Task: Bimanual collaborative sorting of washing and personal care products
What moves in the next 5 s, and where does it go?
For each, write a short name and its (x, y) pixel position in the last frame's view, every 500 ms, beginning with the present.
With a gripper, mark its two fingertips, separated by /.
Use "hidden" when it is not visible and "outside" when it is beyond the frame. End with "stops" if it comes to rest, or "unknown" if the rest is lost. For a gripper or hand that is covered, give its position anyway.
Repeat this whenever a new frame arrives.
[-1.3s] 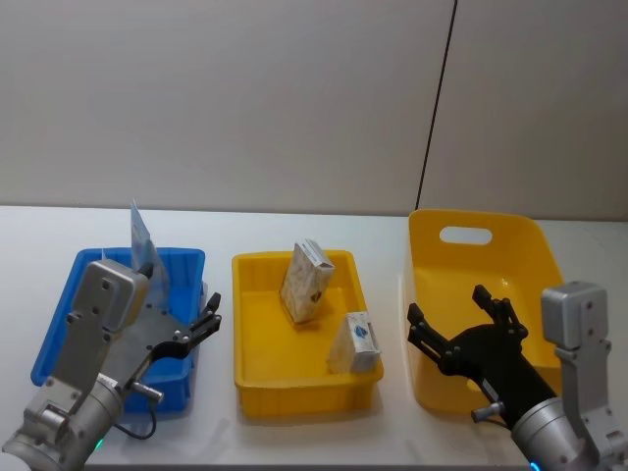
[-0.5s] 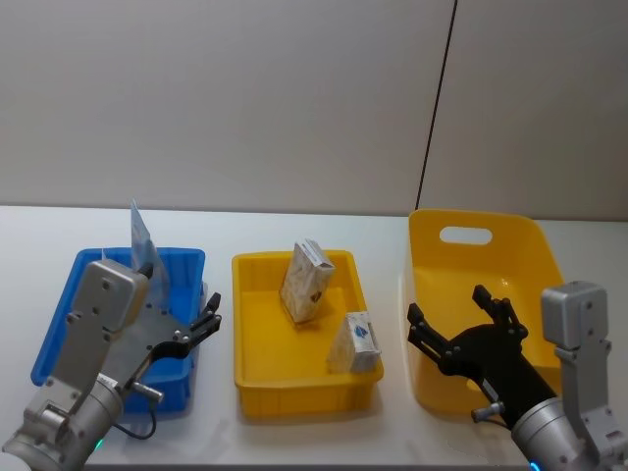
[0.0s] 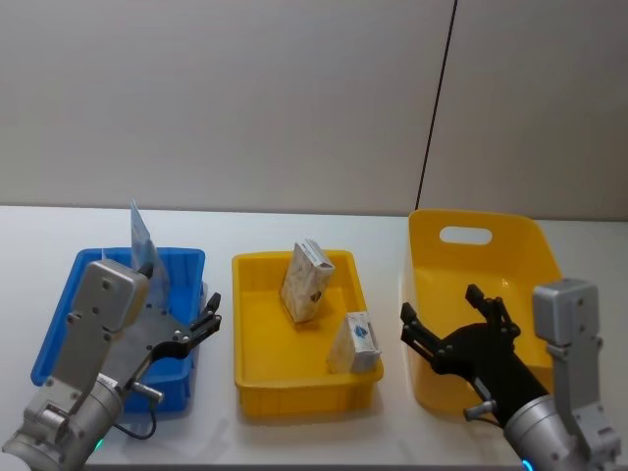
small white carton with blue logo: (353, 343) (353, 343) (353, 343) (353, 343) (353, 343) (353, 343) (348, 341) (340, 330) (338, 296) (357, 252) (416, 254)
robot's right gripper: (405, 307)/(468, 287) (366, 314)/(427, 296) (343, 338)/(402, 325) (329, 352)/(387, 342) (323, 352)/(381, 341) (330, 347)/(373, 339) (339, 342)/(360, 338) (333, 332)/(354, 327) (328, 298)/(349, 292) (348, 252)/(371, 245) (422, 234)/(446, 228)

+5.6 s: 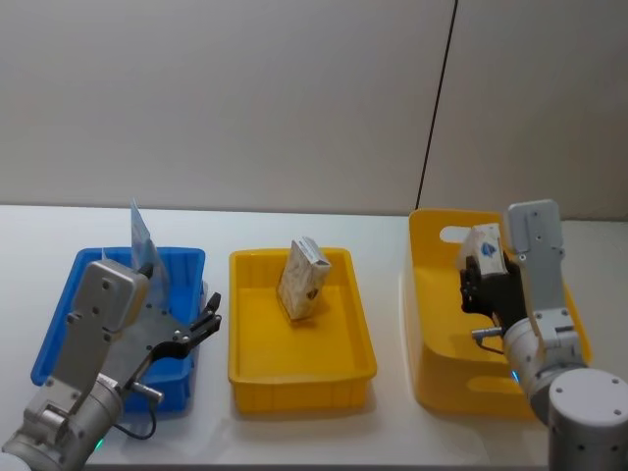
small white carton with blue logo: (482, 255) (465, 316) (462, 359) (473, 367) stops
light blue tube with red logo: (117, 314) (117, 314) (117, 314) (117, 314) (117, 314) (117, 314) (117, 314) (117, 314) (117, 313) (121, 307) (125, 301)
robot's left gripper: (152, 267)/(215, 299) (152, 267)/(215, 299) (152, 267)/(215, 299) (152, 267)/(215, 299) (137, 269)/(201, 299) (95, 286)/(161, 311) (78, 303)/(144, 322) (82, 301)/(145, 318) (91, 291)/(152, 307) (108, 292)/(145, 301) (117, 292)/(134, 297)
robot's right gripper: (472, 259)/(496, 255) (474, 274)/(500, 269) (460, 280)/(516, 269) (447, 269)/(511, 256) (442, 263)/(506, 249) stops

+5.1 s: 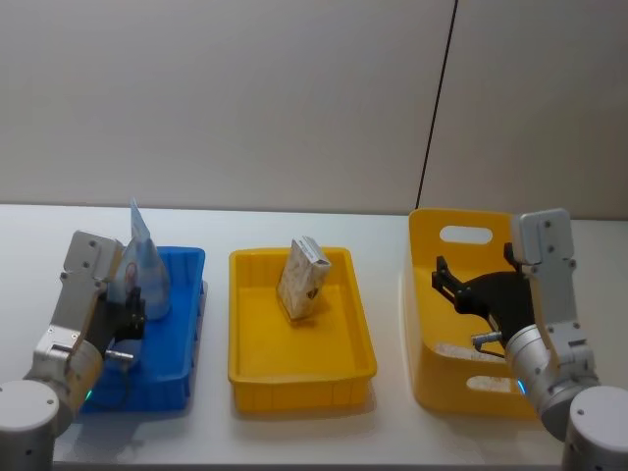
light blue tube with red logo: (126, 299) (127, 265) (147, 237) (193, 224) (248, 218) (304, 215) (316, 215) (320, 215) stops
robot's left gripper: (118, 288)/(134, 293) (119, 249)/(135, 254) (140, 223)/(157, 230) (187, 208)/(202, 217) (261, 200)/(275, 210) (305, 200)/(318, 211) (318, 199)/(331, 211) stops
robot's right gripper: (440, 260)/(504, 246) (440, 260)/(504, 246) (440, 260)/(504, 246) (440, 260)/(504, 246) (440, 260)/(504, 246) (430, 263)/(494, 246) (395, 273)/(454, 247) (348, 290)/(401, 252) (310, 298)/(357, 251) (309, 269)/(359, 223) (309, 255)/(358, 212)

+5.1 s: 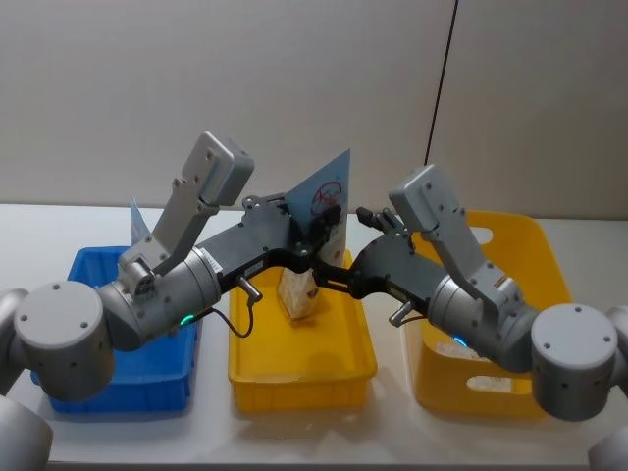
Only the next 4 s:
light blue tube with red logo: (322, 216) (322, 216) (323, 217) (323, 216) (329, 212) (363, 204) (412, 210) (465, 232) (494, 263)
robot's left gripper: (323, 199)/(336, 211) (323, 200)/(336, 212) (323, 199)/(336, 211) (319, 192)/(345, 217) (307, 183)/(355, 228) stops
robot's right gripper: (308, 255)/(356, 212) (296, 258)/(338, 217) (297, 251)/(321, 226) (300, 246)/(314, 232) (316, 234)/(325, 227) (352, 226)/(362, 221) (402, 230)/(412, 226) (462, 251)/(473, 249) (483, 278)/(516, 274)

